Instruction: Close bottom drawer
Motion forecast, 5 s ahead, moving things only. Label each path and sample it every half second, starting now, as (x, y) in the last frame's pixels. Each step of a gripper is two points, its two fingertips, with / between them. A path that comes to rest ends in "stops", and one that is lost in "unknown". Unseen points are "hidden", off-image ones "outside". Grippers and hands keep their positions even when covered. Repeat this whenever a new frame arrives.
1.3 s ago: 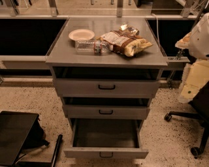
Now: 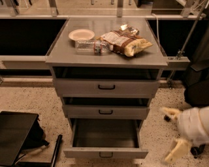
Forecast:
robot gripper with yellow fingers: (161, 109)/(164, 162) (148, 138)/(152, 166) (137, 153)/(140, 166) (128, 159)/(132, 166) (127, 161)/(130, 166) (126, 162)/(130, 166) outside outside outside outside (133, 161)/(136, 166)

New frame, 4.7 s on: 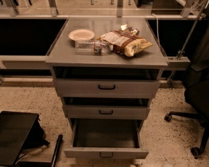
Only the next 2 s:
gray drawer with black handle: (106, 139) (106, 139) (106, 135) (106, 129) (106, 123)
robot gripper with yellow fingers: (131, 165)/(134, 166) (134, 159)/(137, 166) (133, 152)/(136, 166) (130, 145)/(133, 165) (128, 137)/(131, 164)

